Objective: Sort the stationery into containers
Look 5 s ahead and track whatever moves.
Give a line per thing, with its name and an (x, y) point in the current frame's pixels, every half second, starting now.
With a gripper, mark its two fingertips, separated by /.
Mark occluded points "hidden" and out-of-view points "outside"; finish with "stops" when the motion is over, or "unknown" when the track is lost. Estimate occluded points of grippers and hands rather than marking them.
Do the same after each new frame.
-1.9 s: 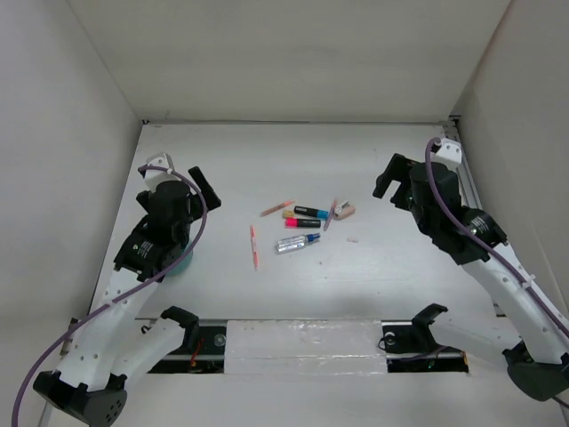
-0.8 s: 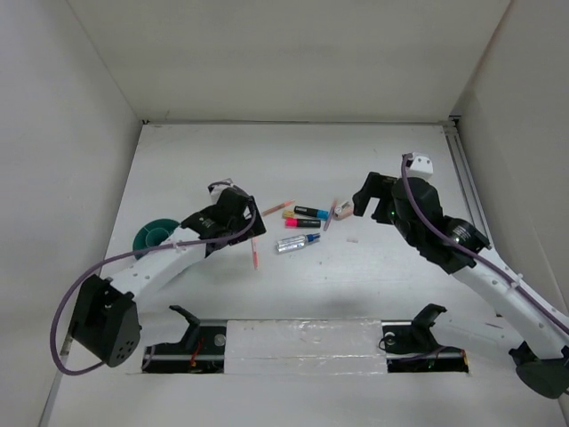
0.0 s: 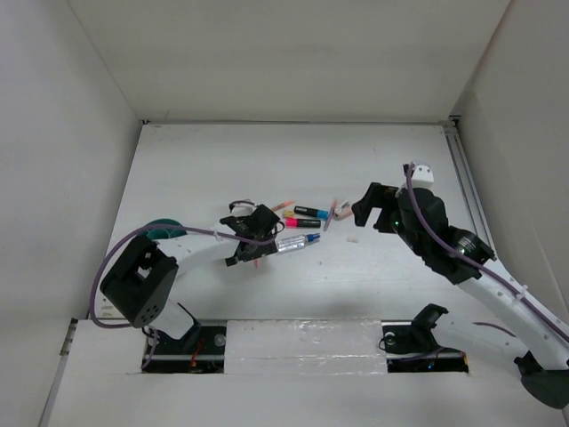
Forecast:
orange highlighter pen: (254, 247) (254, 247) (254, 247) (254, 246) (248, 229) (244, 219) hidden hidden hidden (240, 207) (240, 207)
robot's left gripper: (238, 258)/(266, 251) (239, 257)/(260, 252) (251, 250)/(258, 248) (254, 249)/(256, 248) (251, 234)/(253, 233) (240, 216)/(242, 216) stops
robot's right gripper: (354, 205)/(385, 208) (354, 206)/(385, 208) (354, 206)/(385, 208) (347, 206)/(378, 208) (340, 209)/(367, 222) (352, 225)/(367, 248) (349, 233)/(357, 256) (357, 229)/(362, 250) (356, 232)/(361, 250) (356, 237)/(359, 248) (356, 242)/(357, 245)

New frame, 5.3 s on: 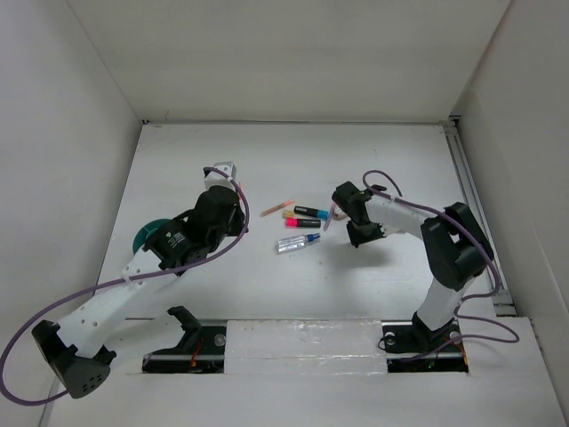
orange highlighter pen: (240, 207) (258, 217) (276, 227) stops
small clear pen cap: hidden hidden hidden (309, 165) (303, 182) (300, 182) (294, 186) stops
robot's left gripper: (240, 215)/(242, 215) (259, 221)/(261, 221) (275, 230)/(277, 231) stops
robot's right gripper: (356, 242)/(357, 244) (343, 190)/(345, 191) (317, 175)/(318, 174) (306, 169)/(306, 168) (304, 180)/(304, 180) (300, 179)/(301, 178) (294, 184)/(294, 184) (293, 185)/(293, 184) (298, 180)/(298, 180) (296, 182)/(297, 182) (294, 184)/(294, 184)

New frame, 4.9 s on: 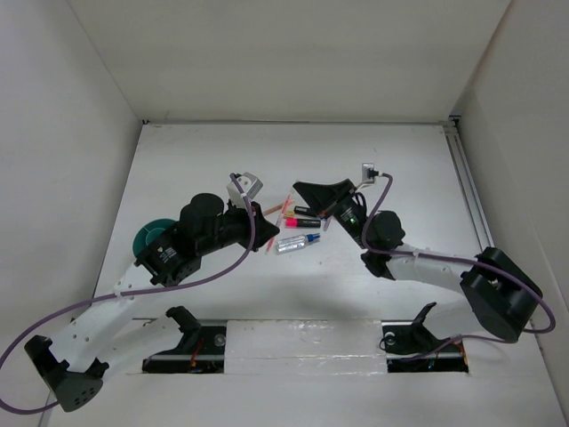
orange highlighter pen: (278, 224) (278, 224) (278, 224) (278, 224) (278, 224) (277, 223) (274, 225) (271, 227) (267, 229) stops
small clear pen cap: (293, 187) (297, 184) (299, 182) (295, 185) (292, 188) (288, 191) (285, 194) (281, 197) (277, 198) stops
robot's left gripper: (277, 228)/(278, 229) (277, 228)/(278, 229) (277, 228)/(278, 229) (277, 228)/(278, 229) (277, 228)/(278, 229) (276, 227)/(277, 228) (273, 228)/(274, 229) (270, 230)/(272, 231) (267, 232)/(268, 233) stops
robot's right gripper: (295, 183)/(295, 183) (292, 186)/(292, 186) (301, 178)/(301, 178) (296, 182)/(296, 182) (292, 186)/(293, 185) (288, 189)/(289, 189) (286, 193)/(286, 193) (280, 195)/(281, 195) stops

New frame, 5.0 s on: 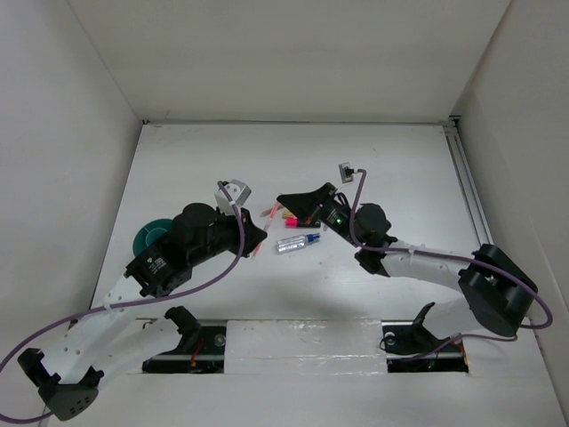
orange highlighter pen: (266, 230) (265, 229) (263, 229) (261, 230) (258, 233) (256, 234) (257, 232) (243, 207) (205, 202) (180, 205) (156, 205)
small clear pen cap: (278, 200) (275, 199) (271, 200) (267, 202) (263, 206) (261, 207) (260, 207) (239, 185) (194, 184) (164, 189) (137, 189)
robot's left gripper: (264, 231)/(265, 232) (264, 230)/(265, 230) (263, 230)/(264, 231) (259, 232)/(261, 233) (256, 236)/(258, 237) (254, 236)/(255, 237) (256, 234)/(257, 235) (256, 216)/(258, 216) (224, 203)/(226, 203) (180, 215)/(182, 214) (167, 225)/(169, 223)
robot's right gripper: (277, 198)/(278, 198) (274, 198)/(274, 198) (269, 200)/(269, 200) (265, 203)/(266, 203) (261, 207)/(262, 207) (259, 208)/(260, 208) (261, 210)/(263, 209) (256, 235)/(260, 232) (278, 227)/(284, 222) (280, 238)/(285, 233) (276, 250)/(280, 245)

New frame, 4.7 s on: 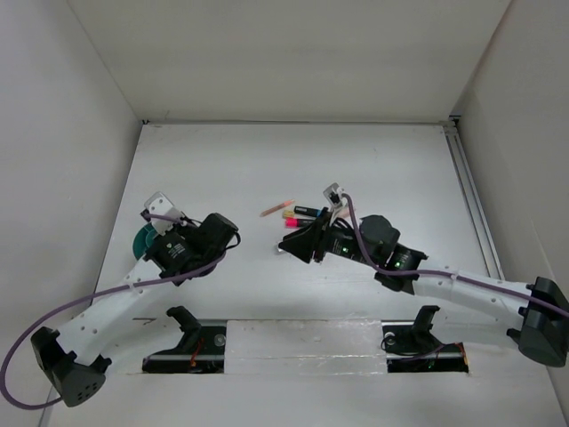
orange highlighter pen: hidden (156, 205) hidden hidden hidden hidden hidden (135, 233) (139, 240) (149, 245) (151, 246)
small clear pen cap: hidden (137, 189) hidden hidden hidden hidden hidden (116, 223) (121, 232) hidden (135, 244)
robot's left gripper: (175, 226)/(177, 224) (164, 206)/(165, 204) (164, 151)/(166, 149) (136, 176)/(137, 174) (133, 226)/(134, 224) (140, 238)/(141, 236) (141, 235)/(142, 233) (142, 234)/(143, 232) (146, 246)/(146, 244) (142, 251)/(149, 236) (147, 246)/(158, 225)
robot's right gripper: (278, 244)/(283, 238) (274, 253)/(278, 248) (284, 245)/(288, 240) (296, 239)/(300, 234) (298, 248)/(302, 243) (298, 251)/(302, 245) (295, 253)/(299, 248) (293, 255)/(298, 250) (291, 256)/(296, 251) stops

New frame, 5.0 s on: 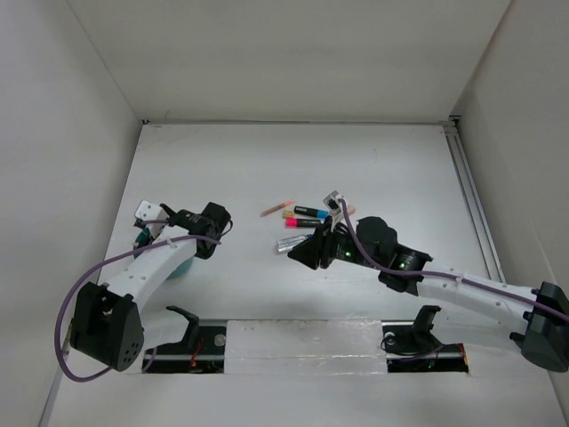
robot's left gripper: (146, 245)/(158, 225) (149, 245)/(167, 218) (169, 222)/(195, 193) (173, 210)/(206, 194) (183, 219)/(218, 210) (188, 217)/(224, 210) (188, 217)/(223, 210) (186, 217)/(221, 210) (185, 218)/(220, 211) (183, 219)/(218, 211) (178, 220)/(212, 212)
robot's right gripper: (287, 254)/(292, 249) (285, 251)/(290, 246) (282, 233)/(290, 228) (298, 203)/(325, 207) (310, 199)/(334, 213) (277, 182)/(299, 197) (275, 191)/(294, 203) (276, 196)/(294, 207) (279, 194)/(294, 204) (282, 197)/(292, 203) (285, 197)/(292, 200)

